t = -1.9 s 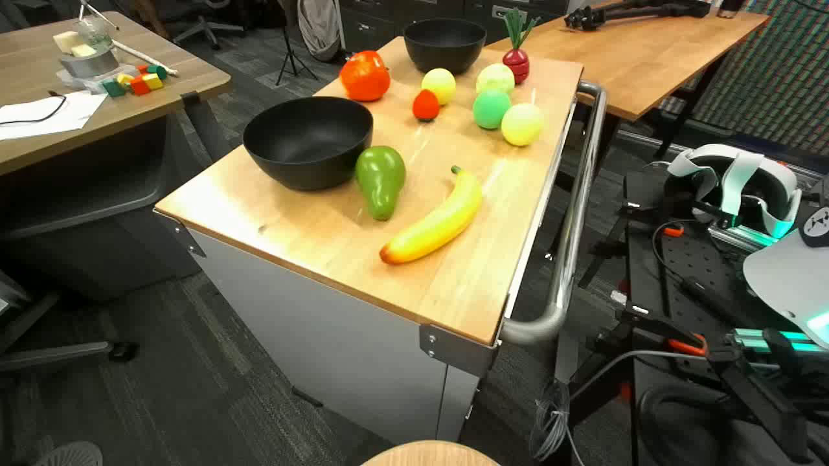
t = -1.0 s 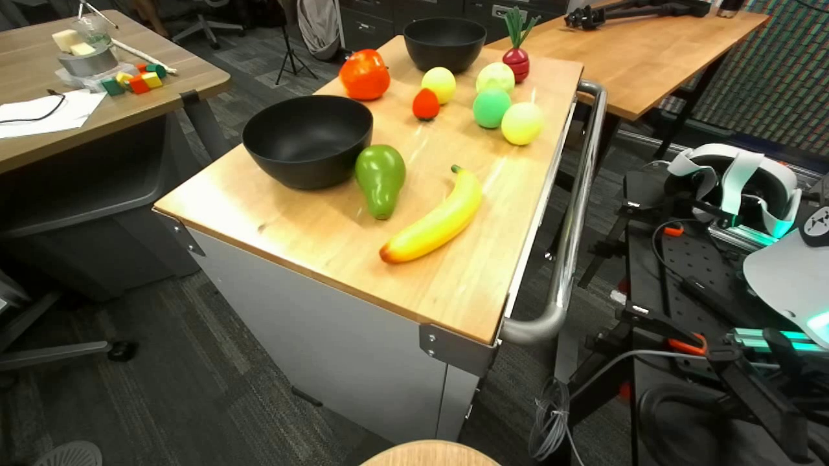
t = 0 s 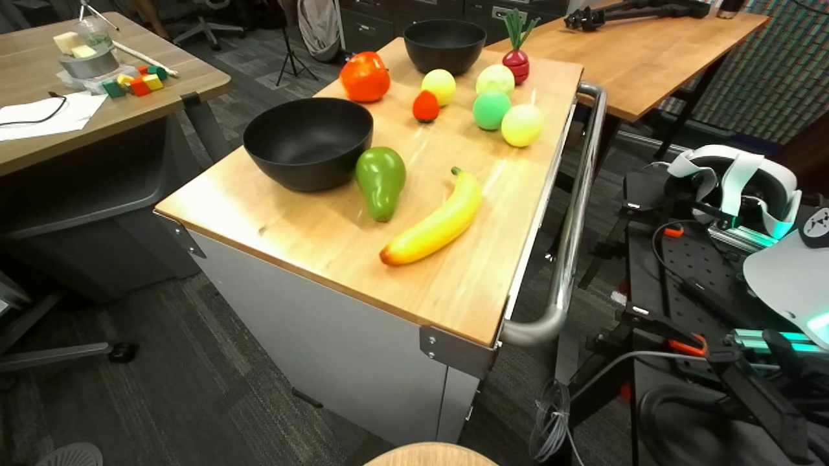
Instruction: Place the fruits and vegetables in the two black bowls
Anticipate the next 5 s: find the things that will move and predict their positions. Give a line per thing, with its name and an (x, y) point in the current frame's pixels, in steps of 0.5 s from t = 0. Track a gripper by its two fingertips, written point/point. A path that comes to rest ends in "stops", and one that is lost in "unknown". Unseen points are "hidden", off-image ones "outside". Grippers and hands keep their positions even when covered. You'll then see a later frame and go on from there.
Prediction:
green avocado: (380, 180) (380, 180) (380, 180) (380, 180) (380, 180) (380, 180) (381, 180) (389, 178) (378, 114) (334, 19) (320, 52)
gripper: outside outside outside outside (441, 55)/(393, 79) (411, 128)/(375, 166) (399, 147)/(365, 186) (396, 168)/(373, 198) (390, 130)/(361, 157) outside (332, 52)/(296, 68)

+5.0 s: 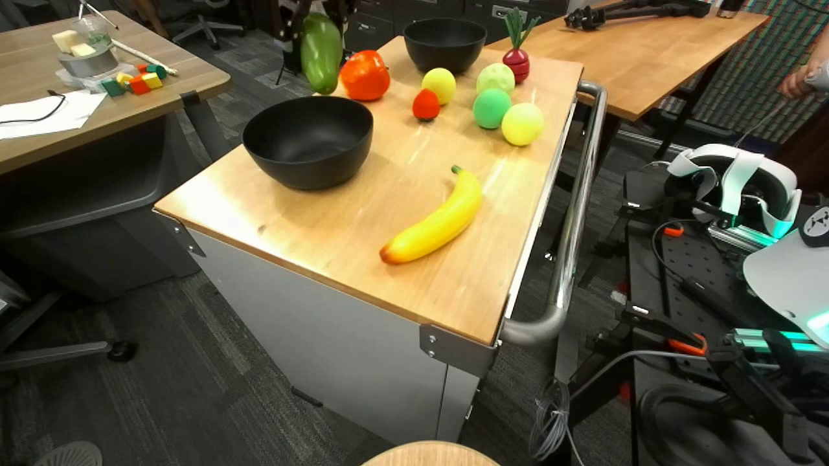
green avocado: (320, 52) (307, 115) (297, 132) (289, 145) stops
red tomato: (365, 76) (365, 76) (365, 76) (365, 76) (364, 76) (363, 76) (362, 76) (368, 75) hidden hidden (421, 0)
gripper: (332, 52)/(296, 68) (323, 77)/(276, 99) (337, 40)/(285, 53) outside outside (381, 35)/(334, 39) (377, 57)/(333, 66) (387, 69)/(345, 80) (385, 61)/(345, 72) outside outside

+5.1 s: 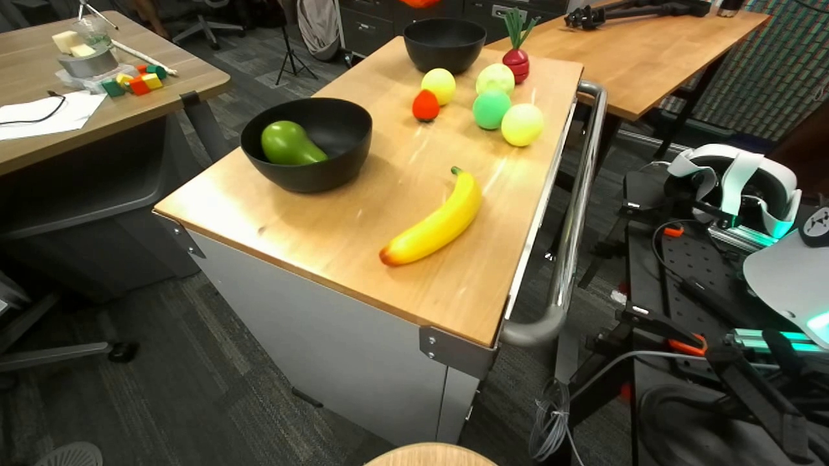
red tomato: (421, 0) (413, 14) (415, 28) (415, 36) stops
yellow lemon: (438, 87) (438, 87) (438, 87) (438, 87) (439, 88) (434, 85) (423, 81) (413, 77) stops
gripper: outside (421, 25)/(381, 25) (421, 3)/(380, 3) (437, 10)/(397, 13) (444, 71)/(407, 77) (457, 87)/(427, 97) (453, 97)/(442, 102) (452, 69)/(424, 77) (436, 35)/(395, 42) (435, 49)/(393, 59) (434, 72)/(395, 85)

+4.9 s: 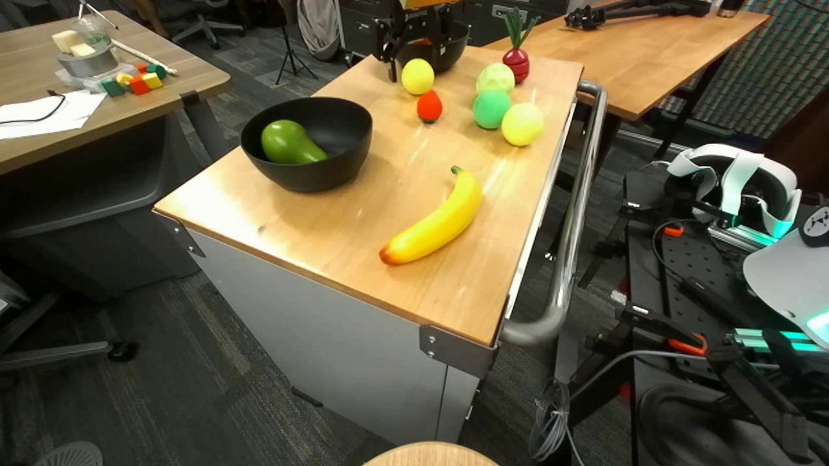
yellow lemon: (417, 76) (417, 74) (411, 44) (418, 26) (431, 25) (444, 41) stops
pale green cabbage: (495, 82) (495, 82) (495, 82) (495, 82) (495, 82) (495, 82) (497, 82) (503, 83) (509, 83) (512, 80) (506, 63)
gripper: (434, 70)/(395, 82) (429, 81)/(396, 93) (419, 54)/(398, 59) (434, 9)/(412, 11) (428, 29)/(392, 31) (428, 23)/(385, 25) (471, 69)/(429, 75) (490, 83)/(450, 89) (498, 62)/(460, 71) (516, 57)/(479, 72) (537, 69)/(504, 85)

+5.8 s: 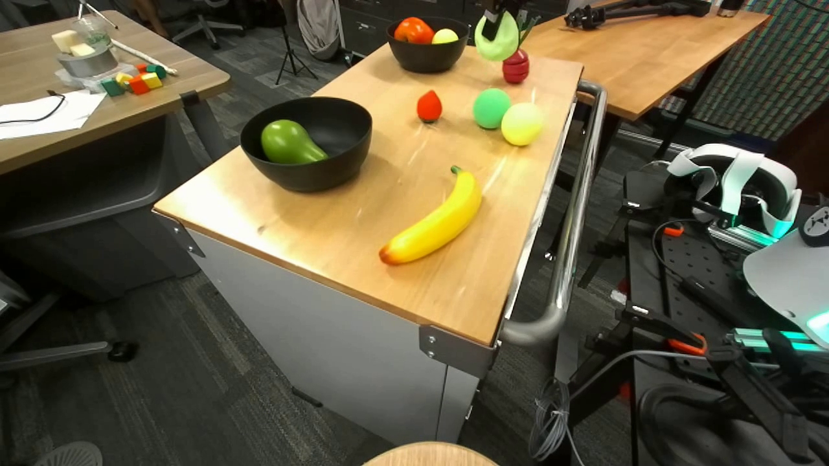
green avocado: (290, 144) (290, 144) (291, 143) (301, 137) stops
pale green cabbage: (496, 36) (397, 46) (297, 78) (296, 133) (327, 155) stops
red strawberry: (429, 107) (429, 107) (429, 107) (429, 107) (429, 107) (429, 107) (429, 107) (428, 108) (424, 120) (419, 125) (417, 124)
gripper: (501, 35)/(488, 40) (414, 16)/(408, 18) (293, 92)/(289, 96) (269, 68)/(244, 81) (363, 40)/(338, 63) outside/(429, 30) (443, 27)/(424, 57) (451, 55)/(430, 83) (440, 82)/(416, 102) (437, 100)/(411, 118) (412, 84)/(383, 99)

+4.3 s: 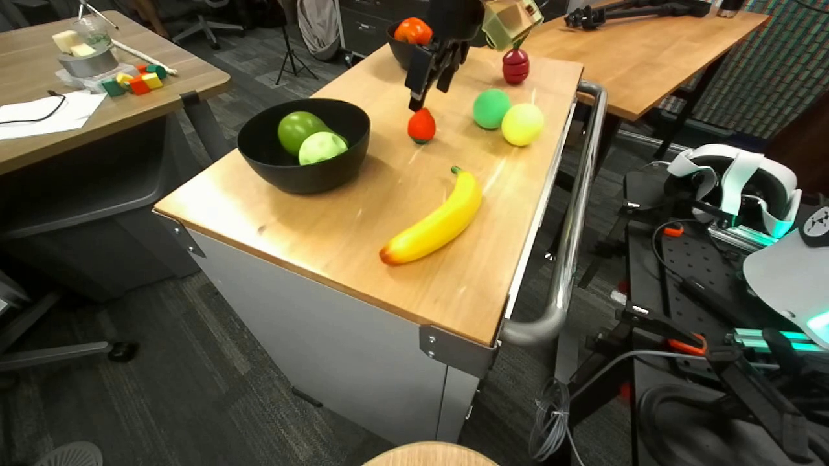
red strawberry: (421, 126) (417, 125) (421, 123) (424, 103) (424, 69) (425, 47) hidden (420, 17) hidden hidden hidden
gripper: (439, 92)/(415, 112) (421, 90)/(392, 105) (422, 93)/(398, 113) (438, 112)/(419, 134) (432, 123)/(421, 137) outside/(417, 11) outside/(417, 7) (427, 13)/(407, 34) (449, 1)/(427, 31) (514, 30)/(497, 58) (521, 26)/(504, 56)

